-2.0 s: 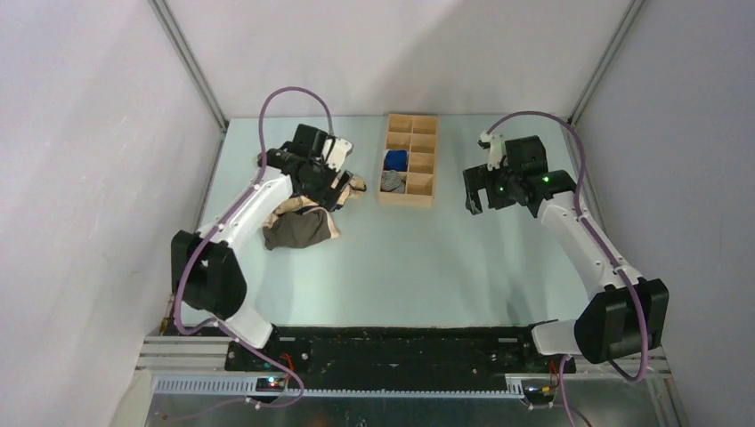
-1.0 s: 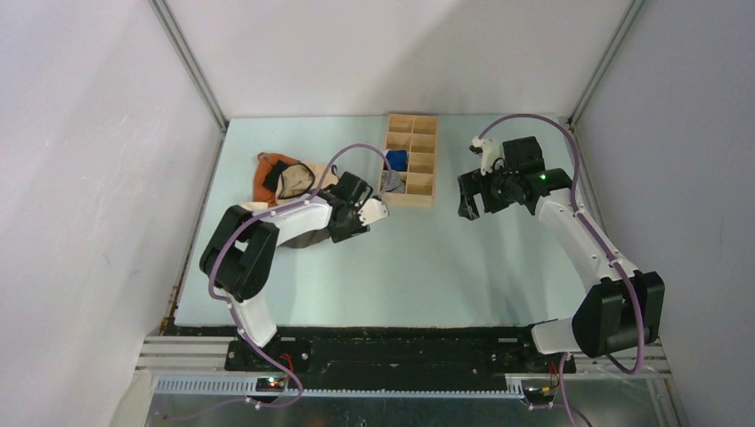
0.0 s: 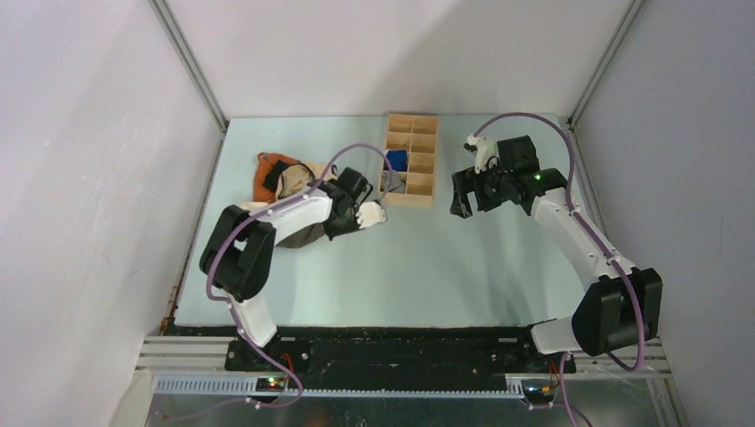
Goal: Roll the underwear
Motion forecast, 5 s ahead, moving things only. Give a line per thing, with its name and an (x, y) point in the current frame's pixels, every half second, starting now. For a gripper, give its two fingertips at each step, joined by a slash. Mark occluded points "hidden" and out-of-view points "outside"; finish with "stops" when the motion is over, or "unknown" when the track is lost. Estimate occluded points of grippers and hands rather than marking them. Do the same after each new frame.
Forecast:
dark olive underwear with beige waistband: (302, 226) (364, 208) (329, 236) (314, 248) (314, 248) (321, 245) (358, 232) (348, 234) stops
robot's left gripper: (333, 232)/(333, 232) (363, 172)/(363, 172) (292, 192)/(302, 196) (288, 199)/(311, 198) (313, 214)/(332, 221) (333, 214)/(333, 214) (345, 196)/(349, 199) (310, 179)/(329, 182) (352, 202)/(370, 205) (362, 205)/(370, 206) (362, 203)/(362, 203)
robot's right gripper: (452, 210)/(477, 199) (447, 211)/(469, 200) (437, 209)/(455, 197) (422, 216)/(438, 204) (424, 211)/(442, 201) (426, 208)/(444, 200) (426, 209)/(443, 201) (418, 212)/(434, 203) (425, 209)/(443, 203) (428, 211)/(445, 207) (401, 214)/(417, 210)

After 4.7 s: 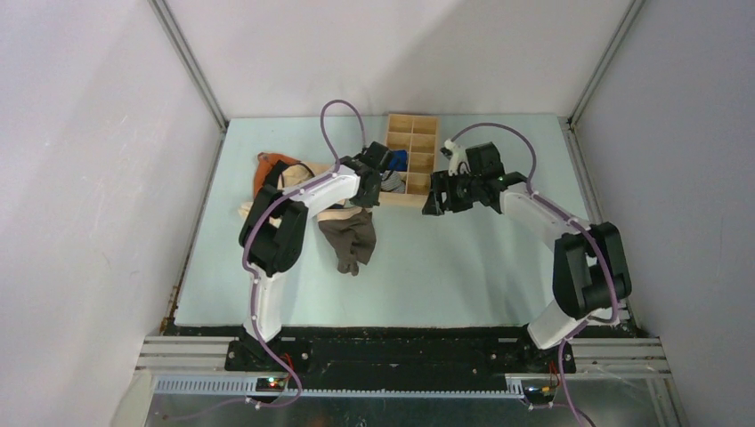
dark olive underwear with beige waistband: (348, 234) (347, 236) (346, 237) (347, 240) (362, 246) (386, 265) (399, 275) (402, 262) (401, 257) (401, 257) (397, 264)
robot's left gripper: (364, 205)/(365, 205) (350, 202)/(350, 202) (326, 221)/(326, 221) (321, 219)/(321, 219) (318, 214)/(318, 214) (348, 242)/(348, 242) (350, 240)/(350, 240) (343, 219)/(351, 220) (322, 239)/(340, 238) (331, 266)/(347, 261) (340, 280)/(340, 280)
robot's right gripper: (423, 211)/(440, 208) (374, 211)/(390, 208) (365, 221)/(380, 222) (363, 217)/(363, 217) (412, 212)/(412, 212) (446, 246)/(446, 246) (460, 250)/(460, 250) (450, 221)/(453, 221) (458, 229)/(458, 229) (449, 263)/(449, 263) (452, 270)/(452, 270)

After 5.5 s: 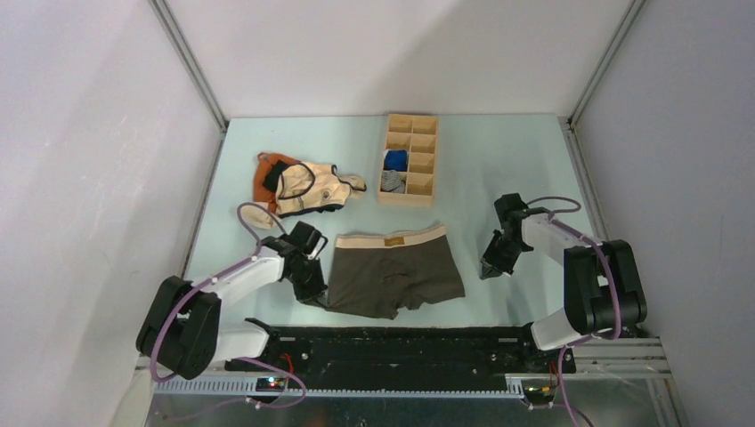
robot's left gripper: (325, 305)/(327, 305) (323, 240)/(339, 236) (330, 229)/(339, 229) (327, 233)/(344, 231) (335, 235)/(343, 234) (349, 230)/(351, 230) (348, 230)/(348, 230) (347, 226)/(347, 226) (346, 227)/(346, 227) (345, 227)/(345, 227) (337, 218)/(337, 218)
robot's right gripper: (482, 276)/(482, 276) (452, 229)/(457, 230) (438, 227)/(438, 227) (440, 227)/(440, 227) (445, 222)/(445, 222) (446, 221)/(446, 221) (381, 228)/(385, 219) (341, 309)/(338, 296) (327, 303)/(324, 292) (330, 306)/(328, 299) (321, 298)/(321, 298)

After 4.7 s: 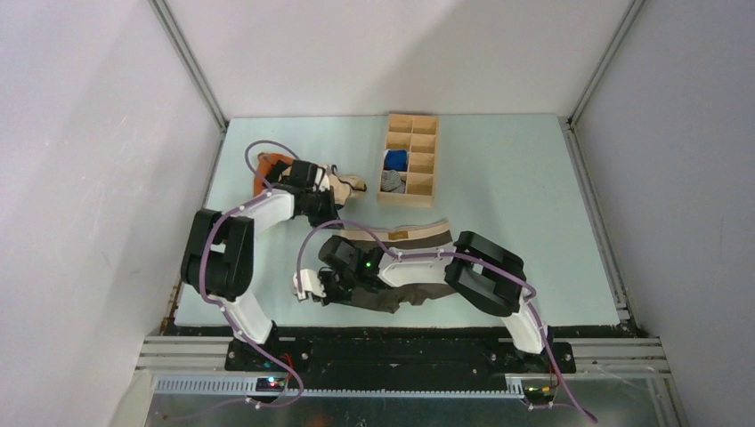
dark olive underwear with beige waistband: (395, 267) (381, 253) (389, 250) (396, 250) (399, 250) stops
robot's left gripper: (342, 226)/(342, 226) (338, 201)/(338, 201) (367, 188)/(367, 188) (388, 193)/(388, 193) (398, 199)/(398, 199) (401, 201)/(401, 201) (406, 199)/(406, 199) (418, 212)/(418, 212) (422, 214)/(422, 214) (423, 213)/(437, 213) (400, 194)/(418, 199)
robot's right gripper: (323, 302)/(323, 302) (314, 276)/(314, 276) (343, 259)/(343, 259) (383, 261)/(383, 261) (405, 266)/(405, 266) (417, 264)/(417, 264) (423, 265)/(423, 265) (425, 271)/(425, 271) (428, 269)/(428, 269) (436, 271)/(445, 270) (435, 226)/(452, 231)

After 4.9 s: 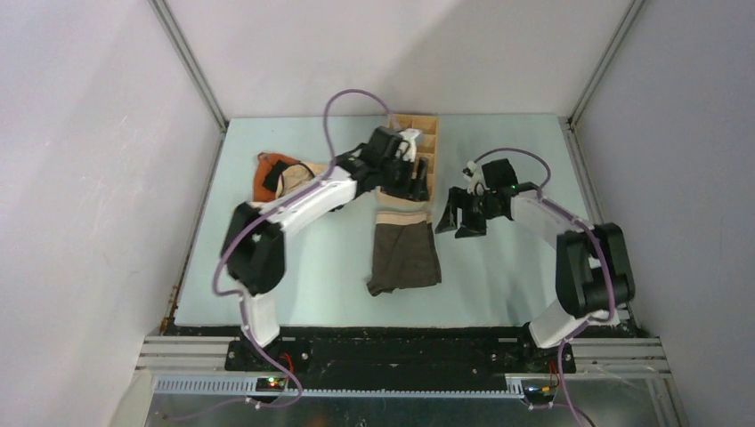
dark olive underwear with beige waistband: (403, 251) (403, 251) (403, 251) (407, 250) (414, 251) (424, 252) (432, 254) stops
robot's left gripper: (409, 194)/(428, 198) (357, 232)/(375, 238) (355, 230)/(372, 237) (354, 230)/(372, 237) (355, 230)/(373, 237) (356, 231)/(375, 238) (372, 241)/(392, 247) (384, 241)/(404, 248) (369, 259)/(388, 264) (384, 248)/(394, 253) (372, 222)/(395, 228)
robot's right gripper: (437, 231)/(454, 235) (429, 212)/(438, 215) (418, 216)/(425, 219) (426, 217)/(426, 217) (440, 215)/(440, 215) (453, 233)/(459, 236) (472, 239)/(480, 244) (461, 223)/(470, 226) (436, 207)/(440, 208) (458, 221)/(458, 221) (464, 201)/(479, 208)

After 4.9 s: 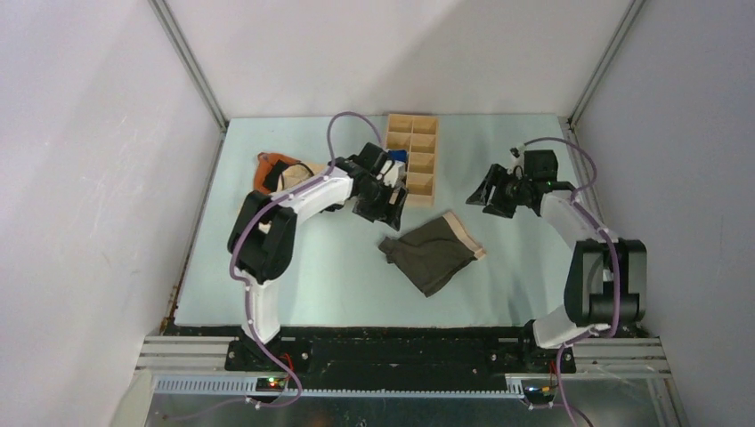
dark olive underwear with beige waistband: (434, 252) (434, 252) (434, 252) (428, 250) (421, 248) (420, 248) (419, 248) (412, 243) (402, 235) stops
robot's left gripper: (375, 221)/(398, 228) (371, 267)/(388, 261) (390, 263)/(391, 263) (373, 231)/(373, 231) (348, 211)/(362, 219) (366, 217)/(381, 226) (378, 222)/(389, 222) (376, 211)/(376, 211) (347, 201)/(365, 200) (350, 238)/(359, 235) (364, 246)/(369, 243)
robot's right gripper: (467, 202)/(482, 209) (446, 215)/(458, 220) (458, 222)/(458, 222) (469, 235)/(469, 235) (464, 216)/(479, 221) (445, 243)/(455, 230) (435, 254)/(443, 242) (436, 270)/(438, 258) (437, 265)/(439, 251) (429, 265)/(430, 256) (428, 264)/(429, 256)

